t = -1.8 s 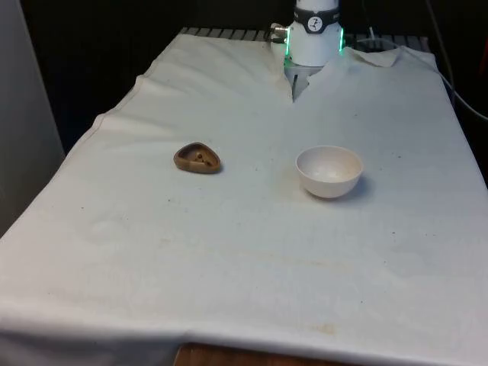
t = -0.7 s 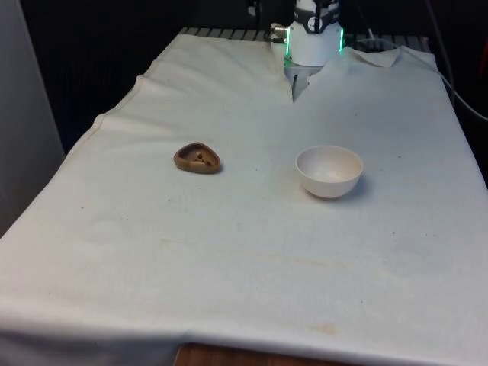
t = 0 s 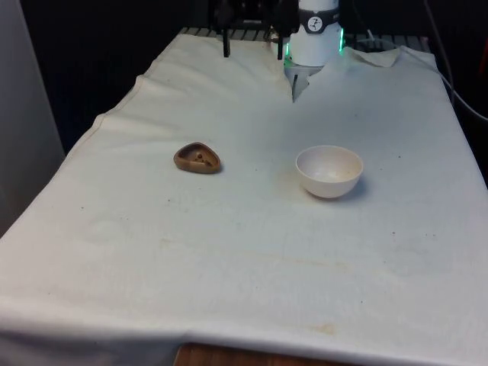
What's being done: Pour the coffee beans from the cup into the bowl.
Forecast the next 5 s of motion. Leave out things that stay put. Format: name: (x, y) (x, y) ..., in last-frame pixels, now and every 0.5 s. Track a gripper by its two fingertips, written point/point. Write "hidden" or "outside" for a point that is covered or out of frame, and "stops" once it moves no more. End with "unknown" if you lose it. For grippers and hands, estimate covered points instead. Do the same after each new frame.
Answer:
black robot gripper: (226, 56)/(280, 59) (208, 69)/(259, 74) (195, 77)/(244, 83) (189, 78)/(236, 86) (181, 82)/(226, 91) (169, 86)/(211, 98) (168, 100)/(206, 114) (170, 110)/(205, 124) (165, 117)/(199, 129) (162, 124)/(195, 136) (159, 131)/(191, 143)

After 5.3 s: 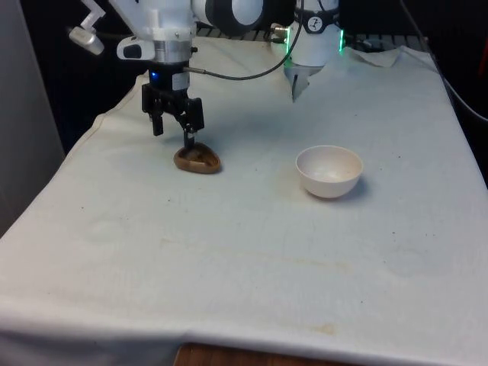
brown wooden cup: (197, 158) (197, 158) (197, 158) (193, 159) (189, 157) (185, 154) (190, 145) (197, 133) (205, 122) (217, 109) (233, 109)
coffee beans: (201, 159) (201, 159) (201, 159) (196, 159) (192, 157) (188, 154) hidden hidden hidden hidden hidden
black robot gripper: (158, 135)/(189, 148) (159, 137)/(188, 151) (159, 140)/(188, 154) (165, 148)/(181, 156) (167, 148)/(178, 153) (168, 147)/(175, 151) (172, 138)/(179, 142) (177, 127)/(185, 131) (185, 116)/(193, 119) (194, 104)/(202, 107) (209, 103)/(218, 106)

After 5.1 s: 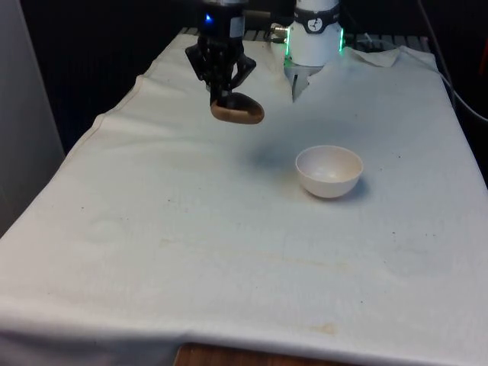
brown wooden cup: (237, 109) (253, 113) (268, 117) (283, 120) (296, 120) (296, 119) (295, 118) (294, 117) (294, 116) (294, 115) (298, 113)
black robot gripper: (213, 104)/(222, 106) (227, 108)/(237, 109) (241, 112)/(252, 113) (254, 114)/(265, 115) (268, 111)/(278, 113) (268, 109)/(279, 111) (268, 107)/(280, 109) (267, 105)/(279, 107) (269, 102)/(280, 105) (271, 98)/(282, 102) (277, 92)/(287, 97)

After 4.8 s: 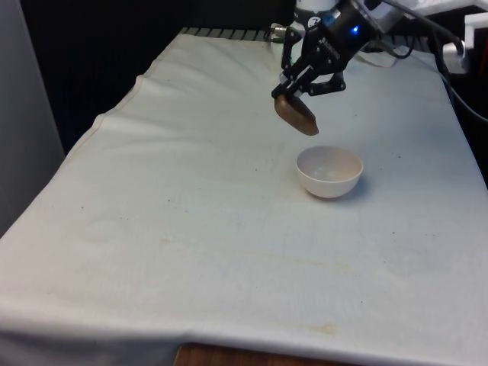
brown wooden cup: (296, 114) (303, 111) (309, 107) (313, 104) (311, 104) (315, 100) (320, 97) (321, 96) (323, 94) (323, 90) (321, 85)
black robot gripper: (273, 95)/(284, 100) (282, 88)/(292, 94) (291, 81)/(301, 87) (296, 76)/(306, 83) (298, 74)/(307, 81) (305, 70)/(313, 78) (312, 67)/(319, 75) (316, 65)/(322, 74) (320, 63)/(325, 72) (322, 59)/(326, 69) (322, 54)/(326, 64)

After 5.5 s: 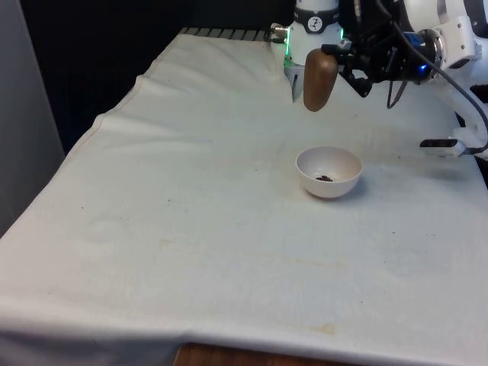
brown wooden cup: (320, 79) (312, 80) (304, 80) (295, 83) (284, 87) (271, 91) (260, 93) (253, 93) (246, 93) (238, 95) (227, 104)
black robot gripper: (322, 49)/(326, 59) (313, 49)/(317, 59) (305, 48)/(309, 59) (294, 50)/(299, 60) (280, 53)/(286, 64) (265, 58)/(271, 68) (252, 61)/(259, 71) (243, 62)/(251, 71) (236, 62)/(244, 71) (227, 66)/(234, 75) (213, 76)/(222, 84)

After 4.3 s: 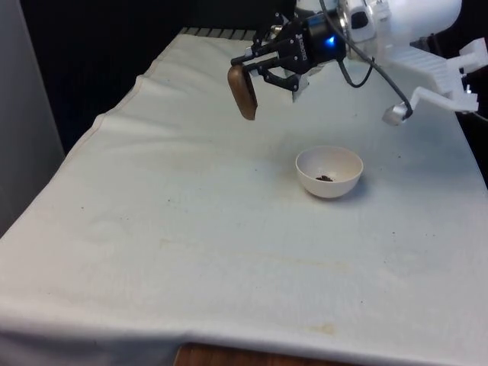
brown wooden cup: (242, 92) (231, 100) (220, 108) (209, 114) (197, 118) (198, 123) (203, 124) (201, 127) (197, 132) (196, 138) (195, 140)
black robot gripper: (232, 63)/(239, 71) (219, 72)/(227, 80) (206, 82)/(215, 89) (192, 91)/(202, 97) (179, 95)/(190, 101) (178, 102)/(189, 107) (181, 107)/(193, 110) (178, 112)/(191, 114) (174, 118)/(186, 120) (171, 126)/(183, 127) (170, 130)/(183, 130)

